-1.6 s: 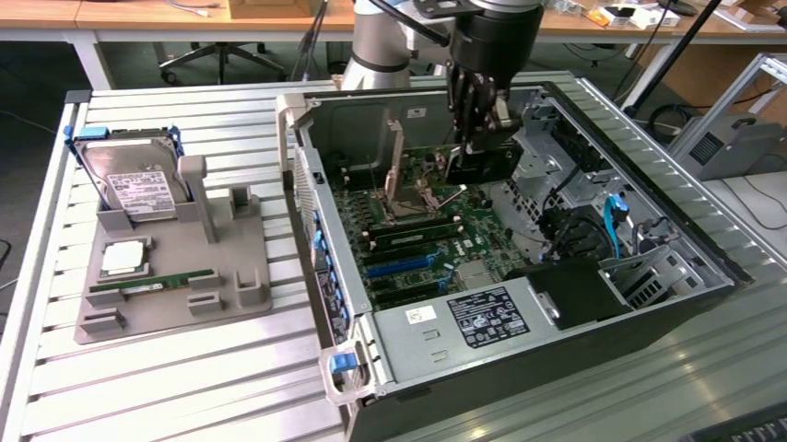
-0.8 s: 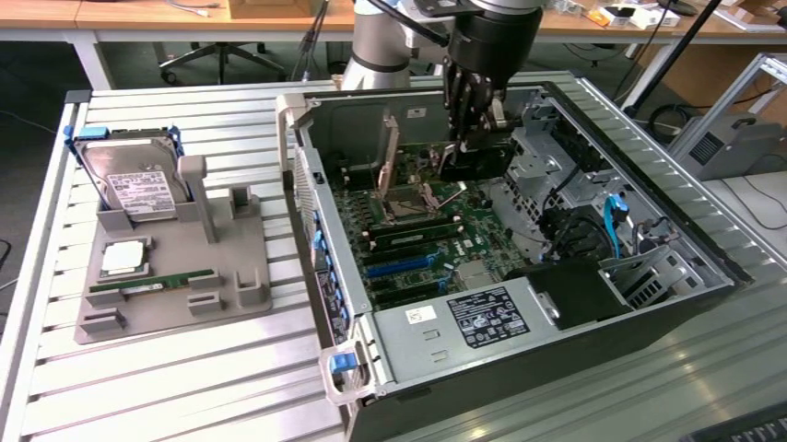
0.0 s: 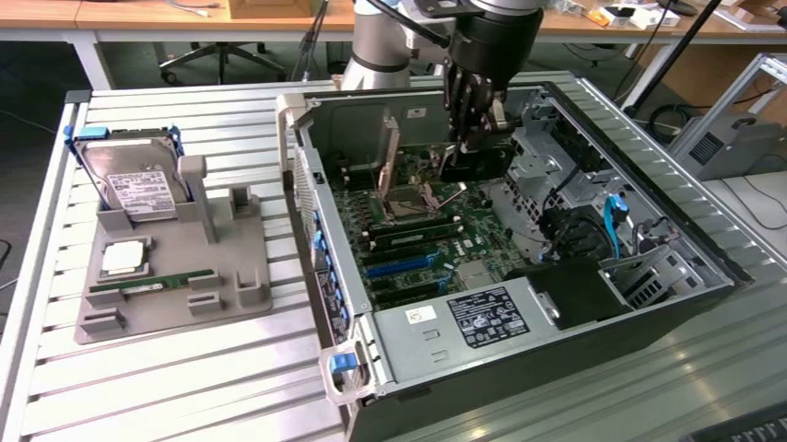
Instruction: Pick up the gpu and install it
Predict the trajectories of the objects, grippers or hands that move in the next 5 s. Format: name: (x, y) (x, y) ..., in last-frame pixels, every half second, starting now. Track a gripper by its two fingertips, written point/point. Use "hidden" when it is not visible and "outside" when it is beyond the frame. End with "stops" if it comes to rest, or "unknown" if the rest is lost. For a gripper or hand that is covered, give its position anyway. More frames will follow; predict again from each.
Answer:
graphics card: (446, 163) (447, 166) (448, 168) (449, 170) (450, 172) (451, 174) (451, 175) stops
gripper: (455, 150)/(460, 160) (456, 153)/(461, 163) (457, 155)/(462, 165) (457, 157)/(463, 167) (458, 159)/(463, 169) (459, 160)/(464, 170) (459, 162)/(464, 172) (460, 163)/(465, 173) stops

